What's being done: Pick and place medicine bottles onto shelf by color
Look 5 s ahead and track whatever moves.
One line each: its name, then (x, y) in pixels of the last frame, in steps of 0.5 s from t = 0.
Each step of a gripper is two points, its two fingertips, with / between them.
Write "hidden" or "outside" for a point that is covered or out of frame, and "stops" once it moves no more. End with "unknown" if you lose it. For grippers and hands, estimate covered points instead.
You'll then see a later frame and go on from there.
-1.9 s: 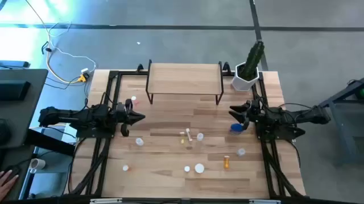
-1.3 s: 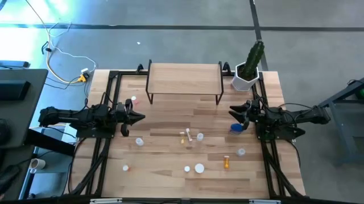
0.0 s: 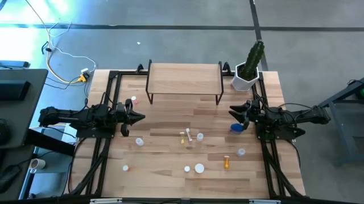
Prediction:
robot's left gripper: (146, 117)/(146, 117) (145, 117)/(145, 117) (145, 116)/(145, 116) (146, 116)/(146, 116) (145, 109)/(145, 113) (145, 111)/(143, 115) (141, 117)/(139, 123) (136, 128)/(135, 135) (137, 134)/(135, 141) (138, 136)/(137, 143) (140, 137)/(139, 144)

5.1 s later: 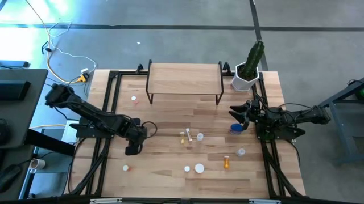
white pill bottle: hidden hidden (158, 121) hidden hidden hidden hidden hidden hidden (158, 71) (158, 71)
robot's left gripper: (140, 137)/(139, 144) (141, 140)/(141, 145) (154, 124)/(155, 128) (157, 85)/(160, 88) (151, 57)/(155, 59) (154, 64)/(157, 66) (154, 69)/(158, 72) (154, 70)/(158, 72) (154, 69)/(160, 73) (154, 61)/(160, 65) (157, 71)/(162, 77)

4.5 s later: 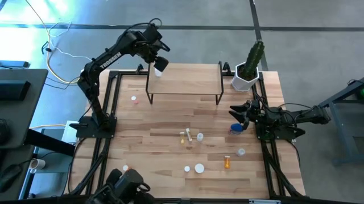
jar with blue lid: (236, 129) (236, 129) (236, 129) (236, 129) (236, 129) (236, 129) (236, 129) (236, 129) hidden (227, 127) (218, 114)
robot's left gripper: (154, 61)/(160, 65) (157, 71)/(162, 77) (166, 90)/(168, 97) (176, 109)/(177, 116) (174, 109)/(176, 115) (164, 101)/(165, 108) (163, 104)/(164, 111) (163, 104)/(164, 112) (161, 104)/(163, 111) (161, 103)/(163, 111) (159, 95)/(161, 103)
robot's right gripper: (228, 111)/(229, 107) (228, 111)/(229, 107) (229, 110)/(230, 106) (236, 101)/(236, 98) (241, 101)/(242, 96) (241, 115)/(245, 108) (237, 126)/(242, 119) (236, 130)/(241, 123) (236, 132)/(240, 126) (231, 131)/(234, 126) (220, 115)/(223, 111)

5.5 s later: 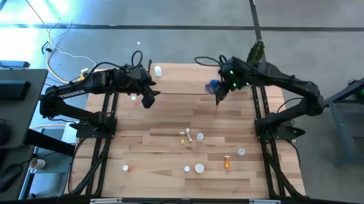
jar with blue lid: (213, 87) (210, 74) (211, 73) stops
robot's left gripper: (156, 84)/(160, 92) (156, 84)/(159, 91) (155, 86)/(159, 93) (155, 86)/(159, 93) (151, 90)/(155, 97) (145, 102)/(147, 110) (138, 120)/(139, 128) (129, 134)/(133, 142) (123, 150)/(128, 157) (123, 160)/(129, 166) (123, 165)/(130, 171)
robot's right gripper: (215, 89)/(219, 85) (212, 77)/(216, 73) (212, 75)/(216, 70) (213, 76)/(217, 70) (212, 76)/(216, 68) (211, 71)/(216, 64) (213, 64)/(220, 58) (216, 63)/(223, 57) stops

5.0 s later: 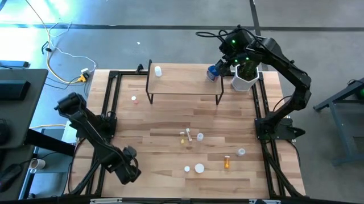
robot's left gripper: (123, 165)/(130, 171) (125, 167)/(129, 171) (126, 168)/(129, 170) (140, 164)/(143, 168) (157, 145)/(159, 149) (157, 112)/(159, 116) (149, 77)/(152, 80) (148, 75)/(151, 77) (150, 81)/(153, 83) (152, 84)/(155, 86) (152, 84)/(155, 86)

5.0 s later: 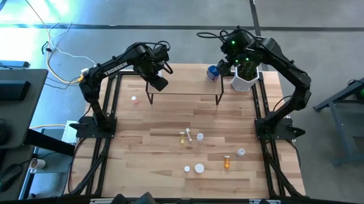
robot's left gripper: (152, 84)/(155, 86) (153, 85)/(155, 87) (153, 85)/(155, 87) (152, 84)/(156, 88) (152, 84)/(156, 87) (149, 79)/(153, 83) (146, 77)/(149, 82) (154, 89)/(157, 93) (162, 101)/(164, 106) (154, 112)/(157, 116) (151, 113)/(154, 118)
robot's right gripper: (219, 65)/(225, 59) (219, 66)/(226, 60) (219, 66)/(226, 60) (219, 66)/(226, 60) (219, 67)/(226, 61) (215, 72)/(222, 66) (213, 85)/(219, 79) (209, 108)/(212, 100) (206, 126)/(206, 117) (202, 138)/(200, 129) (200, 141)/(199, 132)

